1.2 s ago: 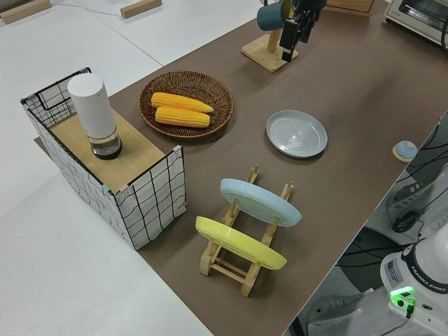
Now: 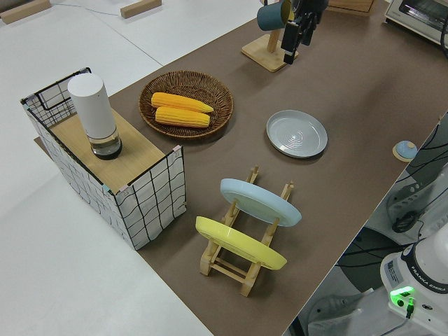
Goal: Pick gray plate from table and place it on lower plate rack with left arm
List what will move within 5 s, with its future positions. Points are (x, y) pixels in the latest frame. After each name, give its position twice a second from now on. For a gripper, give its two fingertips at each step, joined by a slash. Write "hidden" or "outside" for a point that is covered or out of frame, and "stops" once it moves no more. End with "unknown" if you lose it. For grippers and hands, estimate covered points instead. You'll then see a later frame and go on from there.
gray plate: (297, 134) (297, 134) (297, 134) (297, 134) (297, 134) (297, 134) (297, 123) (297, 110) (306, 88) (311, 78) (305, 84)
black robot gripper: (288, 63)/(305, 45) (283, 100)/(299, 81) (279, 136)/(293, 117) (283, 158)/(296, 137) (285, 159)/(296, 140) (287, 155)/(291, 149) (287, 141)/(290, 137) (287, 123)/(289, 119) (295, 99)/(297, 95) (300, 89)/(302, 85) (296, 91)/(297, 87)

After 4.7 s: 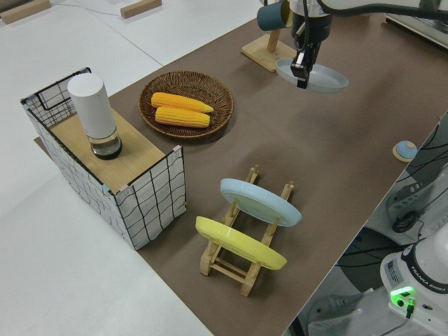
gray plate: (312, 76) (299, 92) (285, 109) (272, 125) (271, 149) (270, 158) (270, 161) (274, 168) (276, 171) stops
black robot gripper: (302, 87)/(303, 83) (290, 95)/(292, 91) (279, 102)/(282, 99) (269, 110)/(272, 107) (273, 137)/(275, 134) (276, 147)/(278, 144) (278, 151)/(280, 148) (278, 152)/(285, 143) (280, 137)/(292, 125) (286, 109)/(301, 95) (292, 82)/(309, 66)

